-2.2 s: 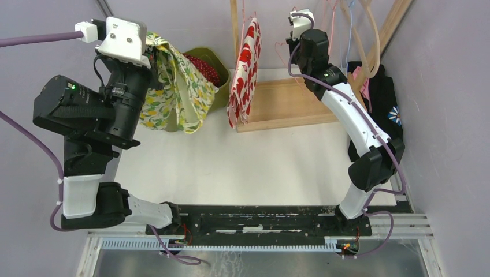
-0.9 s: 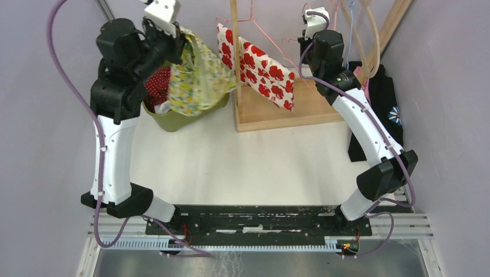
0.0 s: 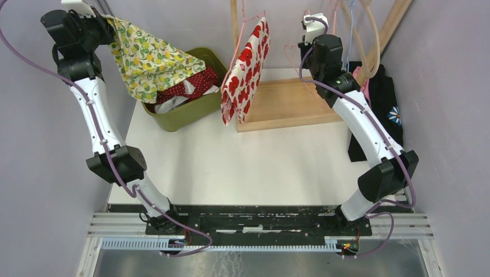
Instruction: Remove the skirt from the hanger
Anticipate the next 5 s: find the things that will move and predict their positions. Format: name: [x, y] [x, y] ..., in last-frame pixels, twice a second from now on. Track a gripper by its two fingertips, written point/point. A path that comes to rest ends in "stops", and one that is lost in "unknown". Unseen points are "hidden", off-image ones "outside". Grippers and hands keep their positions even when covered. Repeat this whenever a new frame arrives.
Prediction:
yellow lemon-print skirt: [149, 61] [174, 65] [186, 74] [186, 74] [184, 71] stops
pink wire hanger: [245, 44] [242, 44] [244, 43] [246, 44] [249, 44] [252, 44] stops
pink wire hanger: [310, 54] [311, 55] [312, 55] [313, 49] [315, 40] [316, 36] [321, 31] [315, 23] [312, 28] [314, 32] [316, 32]
robot's left gripper: [114, 22]/[114, 22] [179, 34]/[179, 34] [181, 75]/[182, 75] [168, 71]/[187, 72] [172, 47]/[194, 53] [185, 65]/[206, 71] [190, 69]/[210, 75] [192, 69]/[212, 76] [192, 72]/[212, 78] stops
robot's right gripper: [307, 49]/[307, 49] [307, 52]/[307, 52] [309, 52]/[309, 52] [311, 47]/[311, 47] [313, 29]/[313, 29] [312, 33]/[312, 33] [321, 30]/[321, 30] [304, 17]/[304, 17] [310, 18]/[317, 16] [313, 20]/[331, 15] [311, 20]/[332, 12]

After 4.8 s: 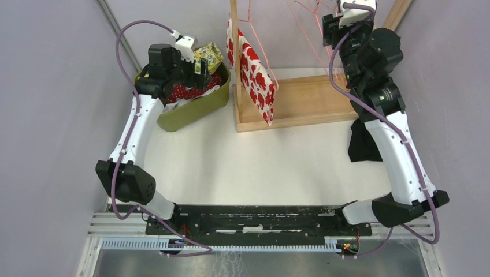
white skirt with red flowers: [252, 72] [251, 73] [251, 73] [251, 73] [250, 68] [251, 65] [261, 58] [269, 68] [273, 86] stops
pink wire hanger: [253, 44] [253, 44] [252, 44] [252, 44] [250, 39] [253, 35] [265, 28] [272, 38] [276, 54] stops
robot's left gripper: [191, 72]/[211, 79] [193, 74]/[213, 81] [194, 76]/[214, 83] [195, 76]/[215, 83] [197, 75]/[217, 83] [196, 75]/[216, 83] [196, 75]/[216, 83] [226, 80]/[245, 93] [255, 106]/[273, 122] [274, 100]/[295, 116] [287, 113]/[307, 131]
robot's right gripper: [327, 16]/[349, 8] [273, 32]/[289, 22] [257, 31]/[273, 20] [245, 33]/[259, 23] [240, 34]/[249, 28] [250, 27]/[250, 27] [264, 13]/[264, 13] [273, 41]/[273, 41] [274, 46]/[274, 46] stops

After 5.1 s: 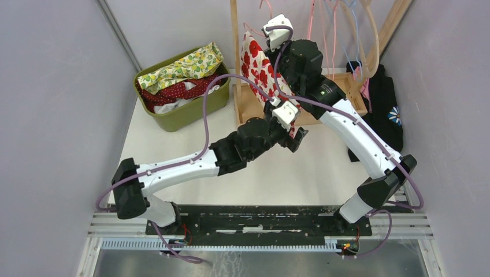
white skirt with red flowers: [270, 83] [268, 82] [257, 77] [225, 70] [195, 74] [187, 70] [186, 70] [194, 77] [187, 81] stops
pink wire hanger: [274, 53] [273, 52] [272, 53] [271, 56] [277, 55] [292, 49] [303, 46] [309, 47] [311, 47] [312, 45] [303, 38]
robot's left gripper: [287, 112]/[307, 130] [276, 103]/[276, 103] [253, 81]/[253, 81] [162, 28]/[162, 28] outside outside [150, 12]/[150, 12] [167, 66]/[167, 66] [153, 87]/[153, 87] [151, 89]/[166, 87] [153, 69]/[176, 69]
robot's right gripper: [272, 46]/[272, 46] [270, 46]/[270, 46] [270, 44]/[270, 44] [268, 47]/[268, 47] [276, 51]/[276, 51] [290, 43]/[290, 43] [301, 43]/[301, 43] [303, 46]/[303, 46] [304, 47]/[304, 47] [305, 46]/[305, 46] [295, 34]/[295, 34]

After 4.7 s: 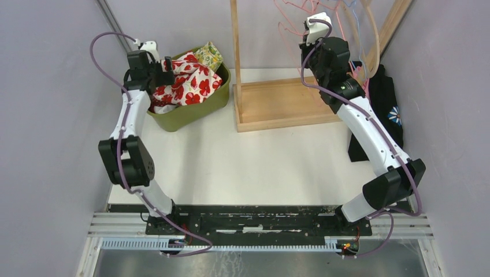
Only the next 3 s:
pink wire hanger: [311, 44] [296, 32] [286, 27] [283, 32] [280, 32] [277, 35] [276, 38]
pink wire hanger: [305, 31] [306, 31] [315, 32] [318, 33] [317, 33] [316, 33] [313, 34]
robot's left gripper: [152, 78]/[173, 76] [156, 71]/[180, 72] [164, 80]/[188, 82] [165, 84]/[188, 86] [167, 86]/[190, 88] [170, 93]/[193, 95] [172, 94]/[194, 96]
robot's right gripper: [303, 45]/[303, 45] [290, 22]/[290, 22] [280, 17]/[280, 17] [278, 23]/[279, 23] [276, 37]/[292, 30] [295, 28]/[320, 18] [288, 76]/[309, 67]

